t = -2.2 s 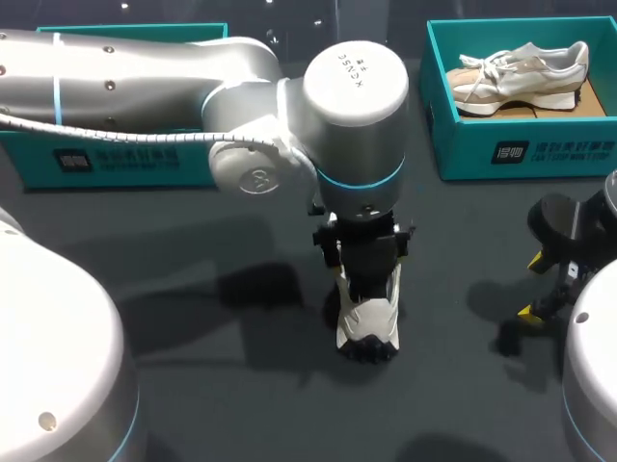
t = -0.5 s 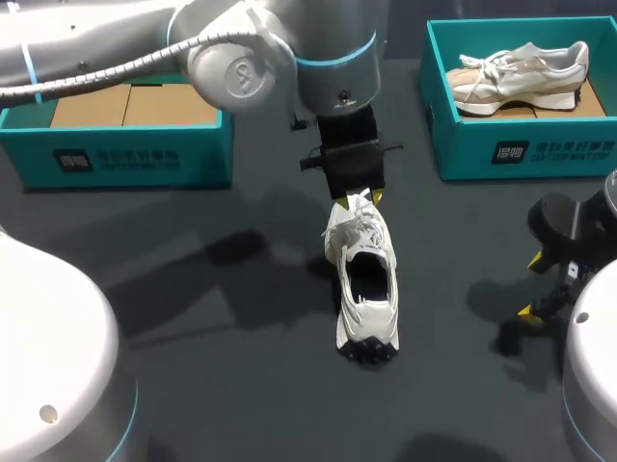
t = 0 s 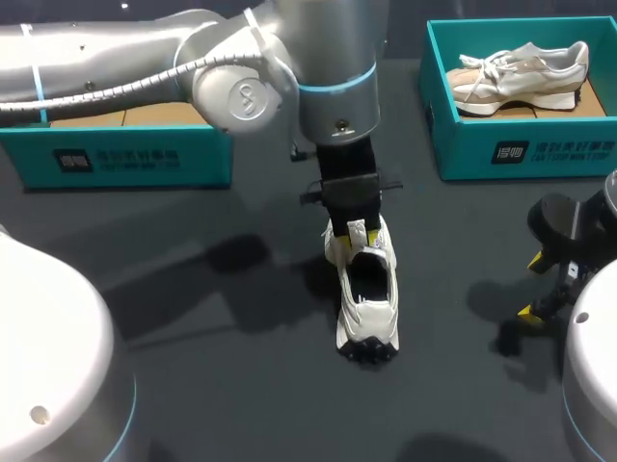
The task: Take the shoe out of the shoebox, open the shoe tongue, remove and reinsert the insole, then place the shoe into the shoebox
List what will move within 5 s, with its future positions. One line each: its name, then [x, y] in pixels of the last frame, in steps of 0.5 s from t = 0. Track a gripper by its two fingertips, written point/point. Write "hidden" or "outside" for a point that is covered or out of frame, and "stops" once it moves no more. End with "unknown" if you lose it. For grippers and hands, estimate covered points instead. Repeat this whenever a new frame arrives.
robot's left gripper: [367, 241]/[351, 243] [377, 257]/[362, 260] [373, 280]/[358, 283] [371, 267]/[349, 275] [381, 253]/[330, 281] [365, 263]/[329, 305] [364, 271]/[350, 322] [371, 290]/[366, 340] [374, 308]/[374, 341] [373, 308]/[375, 351] [372, 323]/[373, 355]

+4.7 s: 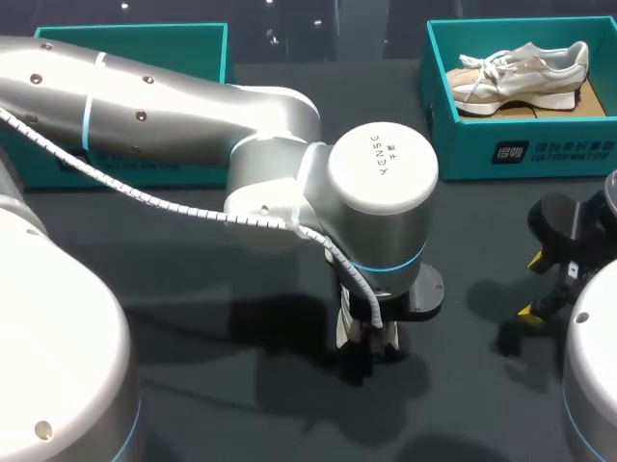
white and black sneaker: [363, 283] [363, 283] [363, 279] [341, 225] [294, 144] [228, 82] [194, 65] [166, 56] [99, 30] [69, 25] [73, 29]
robot's left gripper: [372, 314]/[374, 353] [373, 330]/[374, 355] [374, 343]/[374, 352] [351, 296]/[351, 305] [303, 206]/[302, 214] [228, 131]/[227, 138] [181, 111]/[179, 117] [167, 107]/[165, 113] [86, 65]/[84, 70] [37, 60]/[32, 65] [7, 63]/outside

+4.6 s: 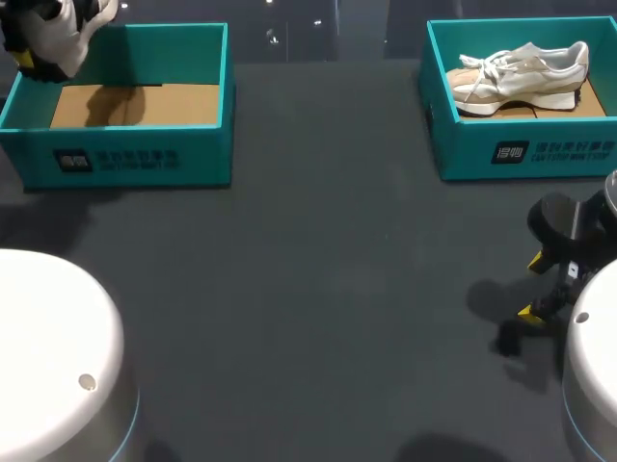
white and black sneaker: [66, 25] [75, 30] [85, 35] [94, 40] [101, 56] [109, 81] [120, 102] [128, 114] [133, 124] stops
robot's left gripper: [33, 61]/[28, 66] [7, 63]/outside [3, 59]/outside [3, 58]/outside [12, 69]/[2, 67] [22, 79]/[13, 77] [38, 101]/[29, 99] [49, 117]/[40, 114] [60, 128]/[52, 125] [61, 137]/[52, 135] [69, 134]/[41, 129]

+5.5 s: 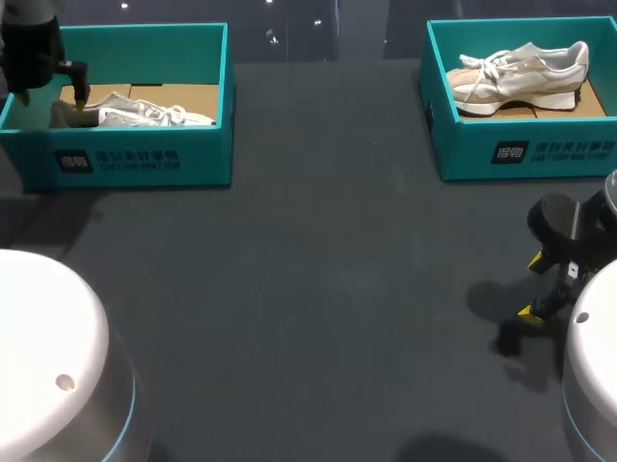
robot's left gripper: [77, 109]/[29, 104] [48, 74]/outside [29, 65]/outside stops
robot's right gripper: [524, 318]/[532, 275] [524, 318]/[532, 275] [524, 318]/[532, 275] [530, 304]/[544, 265] [534, 199]/[568, 177] [528, 187]/[566, 167] [559, 121]/[607, 109] [561, 84]/[611, 75] [551, 57]/[602, 47] [547, 40]/[595, 28] [549, 52]/[596, 40]

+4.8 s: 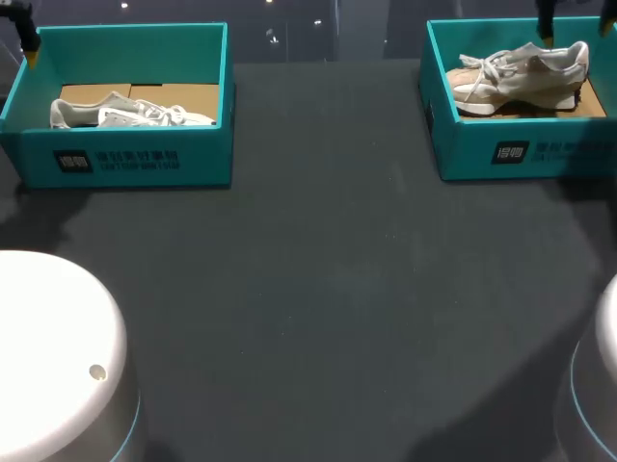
white and beige sneaker: [519, 81] [519, 81] [519, 81] [518, 81] [517, 81] [515, 81] [514, 79] [517, 61] [524, 42] [534, 28] [533, 20]
robot's right gripper: [550, 47]/[598, 34] [552, 52]/[598, 41] [560, 60]/[600, 52] [565, 70]/[595, 66] [565, 76]/[593, 74] [564, 82]/[588, 81] [571, 80]/[580, 80] [576, 61]/[586, 60] [593, 38]/[602, 37] [610, 24]/outside outside

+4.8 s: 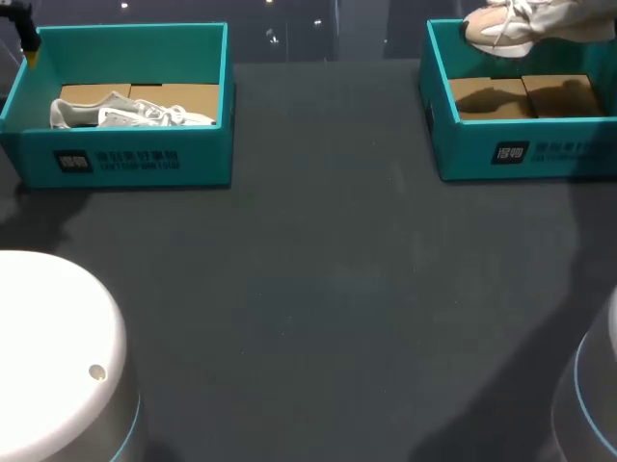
white and beige sneaker: [540, 19] [522, 22] [505, 25] [482, 55] [449, 124] [423, 157] [410, 180] [380, 233] [359, 270] [352, 282] [345, 295]
robot's right gripper: outside outside outside [578, 35]/[589, 32] [545, 106]/[557, 104] [518, 135]/[530, 133] [506, 163]/[517, 162] [463, 226]/[474, 225] [449, 266]/[460, 266] [437, 282]/[448, 282] [432, 290]/[443, 290]

